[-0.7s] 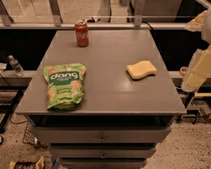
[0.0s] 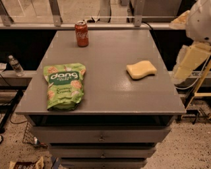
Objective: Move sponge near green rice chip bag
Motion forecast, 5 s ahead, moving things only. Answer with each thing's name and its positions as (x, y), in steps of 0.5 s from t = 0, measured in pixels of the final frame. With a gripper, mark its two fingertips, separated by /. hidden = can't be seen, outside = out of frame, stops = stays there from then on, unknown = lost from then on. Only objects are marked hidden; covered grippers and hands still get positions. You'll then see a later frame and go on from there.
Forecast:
yellow sponge: (141, 70) (141, 70) (141, 70) (141, 70) (141, 70) (141, 70) (141, 70) (142, 70) (142, 70) (142, 69) (139, 60)
robot gripper: (176, 82)/(171, 25) (160, 77)/(151, 29) (143, 73)/(132, 33) (142, 77)/(131, 40) (141, 81)/(130, 48) (142, 82)/(133, 49) (143, 82)/(136, 50) (145, 82)/(139, 55) (144, 80)/(139, 61) (143, 77)/(140, 63) (141, 68)/(138, 55)

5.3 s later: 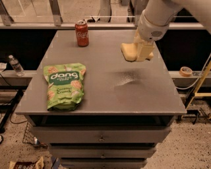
yellow sponge: (136, 52) (135, 52) (125, 53) (112, 55) (99, 56) (91, 64) (83, 72) (82, 72) (82, 72) (83, 73) (87, 75)
robot gripper: (139, 61)/(136, 47) (137, 61)/(134, 47) (129, 62)/(124, 47) (118, 64)/(110, 48) (107, 65)/(96, 49) (99, 72)/(88, 57) (90, 80)/(80, 65) (90, 80)/(79, 66) (90, 80)/(79, 66) (93, 82)/(76, 61) (101, 84)/(73, 52)

